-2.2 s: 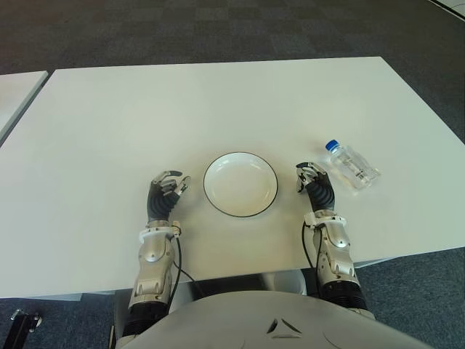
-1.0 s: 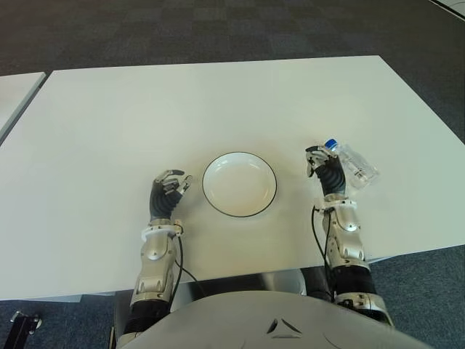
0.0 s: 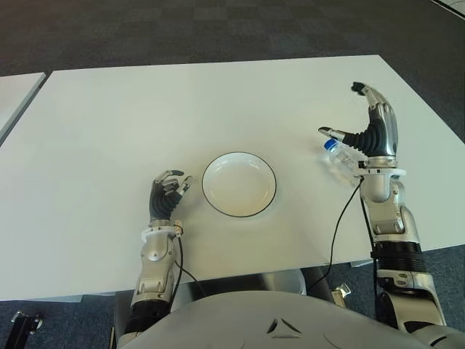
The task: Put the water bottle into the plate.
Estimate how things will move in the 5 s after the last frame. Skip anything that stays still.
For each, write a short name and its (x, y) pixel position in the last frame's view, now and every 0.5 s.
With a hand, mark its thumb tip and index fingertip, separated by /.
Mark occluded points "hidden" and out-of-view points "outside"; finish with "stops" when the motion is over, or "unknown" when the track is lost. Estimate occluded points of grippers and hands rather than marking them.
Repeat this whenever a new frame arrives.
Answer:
clear water bottle with blue cap: (353, 165) (353, 165) (353, 165) (353, 165) (351, 163) (350, 162) (347, 160) stops
right robot hand: (319, 129)/(352, 88) (331, 116)/(374, 79) (339, 114)/(378, 96) (334, 127)/(366, 121) (326, 138)/(357, 130) (318, 149)/(349, 140) (315, 153)/(344, 140) stops

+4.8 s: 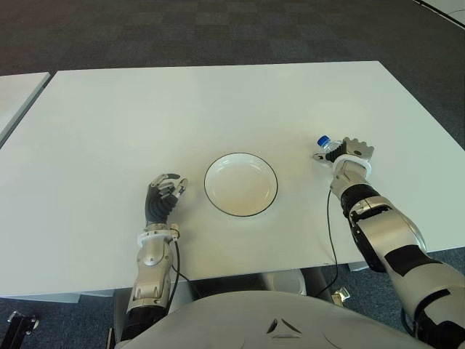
clear water bottle with blue cap: (347, 159) (347, 159) (346, 158) (344, 155) (337, 151) (328, 149) (318, 140) (301, 144) (282, 152) (262, 159) (251, 178)
right robot hand: (314, 156)/(345, 141) (314, 156)/(346, 141) (315, 153)/(349, 140) (315, 146)/(350, 137) (309, 141)/(343, 134) (301, 140)/(336, 132) (287, 132)/(321, 117) (270, 143)/(297, 121) (253, 160)/(272, 130) (235, 176)/(247, 139) (229, 200)/(234, 162)

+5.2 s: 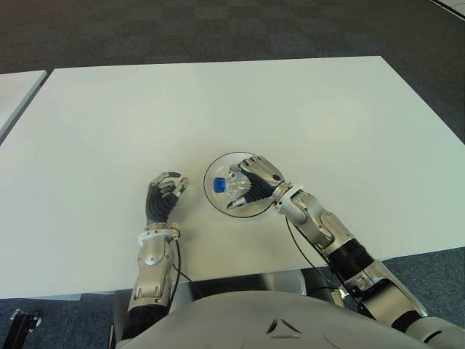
clear water bottle with blue cap: (247, 185) (242, 182) (238, 176) (238, 175) (238, 176) (238, 178) (239, 179) (240, 180) (242, 180) stops
right robot hand: (227, 208)/(230, 170) (224, 205)/(226, 169) (221, 198)/(223, 164) (220, 198)/(221, 163) (221, 200)/(216, 161) (223, 202)/(209, 158) (222, 203)/(209, 158) (224, 204)/(209, 159) (226, 204)/(212, 158) (227, 203)/(215, 157) (227, 204)/(216, 157)

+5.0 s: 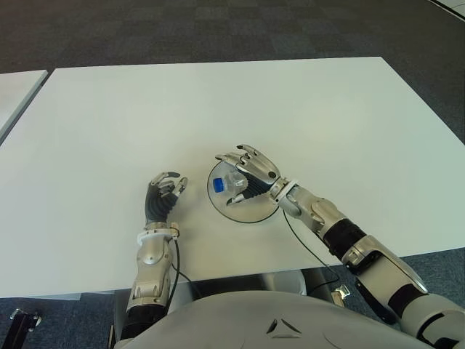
right robot hand: (227, 204)/(216, 157) (228, 201)/(218, 153) (227, 196)/(220, 149) (228, 196)/(220, 149) (230, 200)/(219, 153) (229, 202)/(218, 154) (228, 203)/(217, 154) (227, 204)/(217, 153) (227, 202)/(218, 151) (230, 193)/(225, 140) (244, 179)/(250, 124)

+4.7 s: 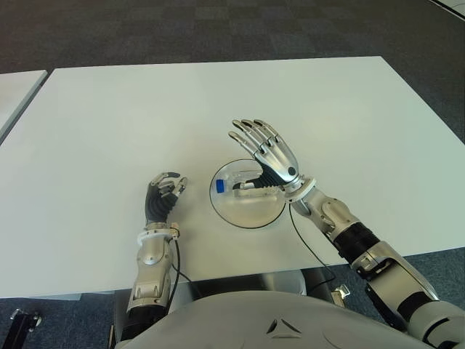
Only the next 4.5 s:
right robot hand: (232, 188)/(229, 133) (251, 173)/(264, 119) (269, 160)/(294, 109) (282, 154)/(303, 122) (294, 149)/(312, 134) (297, 157)/(309, 143) (296, 168)/(306, 156) (294, 170)/(304, 164) stops

